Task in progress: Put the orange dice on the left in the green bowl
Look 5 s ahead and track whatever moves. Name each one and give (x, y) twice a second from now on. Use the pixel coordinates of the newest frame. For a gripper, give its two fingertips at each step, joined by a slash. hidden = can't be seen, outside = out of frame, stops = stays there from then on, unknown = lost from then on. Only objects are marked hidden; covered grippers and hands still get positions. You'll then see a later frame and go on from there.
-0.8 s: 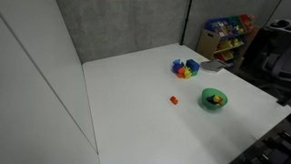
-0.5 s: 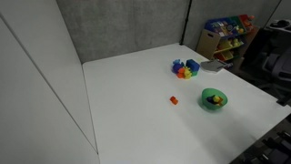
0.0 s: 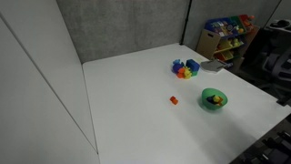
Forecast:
orange dice: (175, 102) (175, 102) (175, 102) (175, 102) (175, 102) (175, 102) (175, 102) (175, 102) (175, 101) (174, 97) (180, 90)
gripper: outside/(286, 69) (264, 69)/(253, 75) (237, 76)/(227, 81) (220, 84)/(209, 89) (208, 91)/(197, 97) (196, 97)/(186, 102) (191, 100)/(181, 105) (186, 100)/(176, 105) (180, 101)/(175, 103) (176, 96)/(173, 97) (180, 89)/(177, 90)

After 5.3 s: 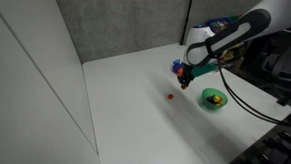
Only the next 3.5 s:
orange dice: (184, 87) (200, 85) (216, 90) (221, 102) stops
gripper: (187, 86)/(183, 88) (203, 84)/(200, 86) (219, 89)/(216, 91) (228, 90)/(218, 93) (235, 80)/(221, 85) (243, 67)/(228, 71) (253, 47)/(238, 50) (277, 26)/(260, 31)

